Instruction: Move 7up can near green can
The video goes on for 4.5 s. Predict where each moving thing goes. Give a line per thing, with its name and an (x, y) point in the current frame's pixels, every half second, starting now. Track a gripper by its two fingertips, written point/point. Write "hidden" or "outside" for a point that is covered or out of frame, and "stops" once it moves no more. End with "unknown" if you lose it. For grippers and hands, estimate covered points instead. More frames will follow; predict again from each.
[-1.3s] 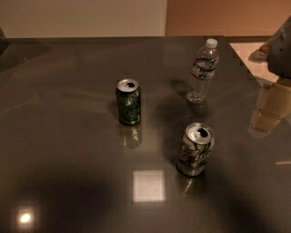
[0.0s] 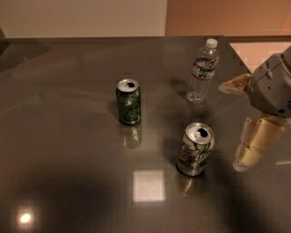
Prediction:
7up can: (195, 149) (195, 149) (195, 149) (192, 147) (186, 138) (179, 130) (170, 123) (160, 117) (154, 112) (152, 110)
robot gripper: (238, 168)/(220, 89) (220, 180)/(201, 100) (208, 182)/(190, 110) (199, 175)/(183, 115) (188, 158)/(176, 112) (177, 142)/(170, 109) (165, 131)/(161, 104) (154, 124)/(153, 98) (146, 119)/(147, 93) (145, 117)/(146, 92)

